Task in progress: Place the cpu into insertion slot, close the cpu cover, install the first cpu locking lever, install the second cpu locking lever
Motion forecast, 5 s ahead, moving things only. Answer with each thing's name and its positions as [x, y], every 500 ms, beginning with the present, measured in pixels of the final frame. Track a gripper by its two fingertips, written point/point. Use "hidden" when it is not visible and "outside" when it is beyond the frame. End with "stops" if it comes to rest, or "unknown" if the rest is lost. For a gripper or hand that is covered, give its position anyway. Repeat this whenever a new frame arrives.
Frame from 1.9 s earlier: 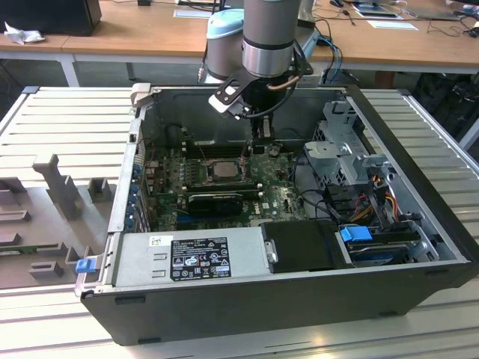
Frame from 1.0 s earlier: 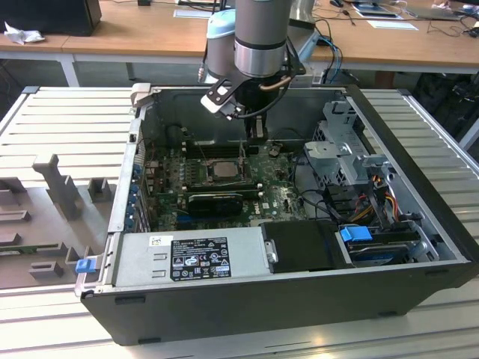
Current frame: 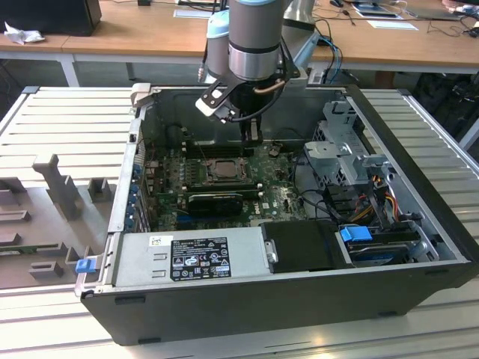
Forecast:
gripper: [248, 155]/[248, 155] [244, 158]/[244, 158] [236, 160]/[236, 160] [230, 160]/[230, 160] [226, 160]/[226, 160] [226, 159]/[226, 159] [226, 158]/[226, 158] [226, 158]/[226, 157] [226, 156]/[226, 156] stops

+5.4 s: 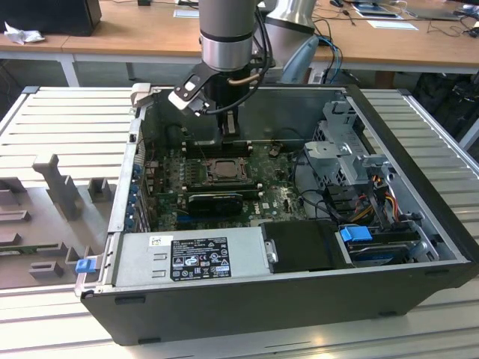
gripper: [226, 151]/[226, 151] [227, 146]/[227, 146] [227, 143]/[227, 143] stops

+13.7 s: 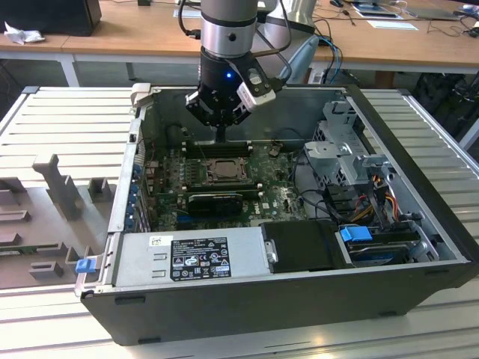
gripper: [220, 141]/[220, 141] [220, 141]/[219, 141] [219, 141]/[219, 141] [219, 141]/[218, 141] [212, 143]/[212, 143] [207, 145]/[207, 145] [195, 146]/[194, 146] [189, 147]/[188, 147] [188, 143]/[188, 143] [190, 141]/[190, 141] [195, 141]/[195, 141]

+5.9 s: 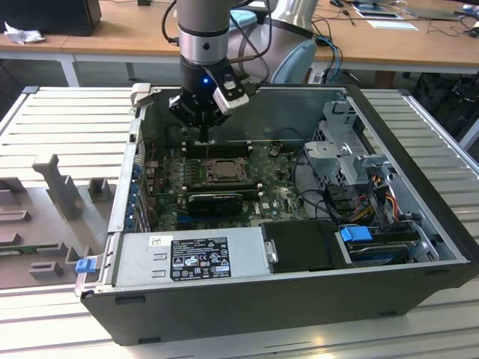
thin metal CPU locking lever: [208, 147] [216, 150] [222, 153] [222, 153] [222, 153] [222, 153] [222, 153] [222, 154] stops
gripper: [205, 141]/[205, 141] [213, 141]/[212, 141] [218, 141]/[217, 141] [219, 144]/[219, 144] [221, 146]/[221, 146] [224, 146]/[223, 146] [226, 147]/[225, 147] [227, 148]/[226, 148] [227, 149]/[227, 149] [230, 151]/[230, 151] [231, 153]/[231, 153]

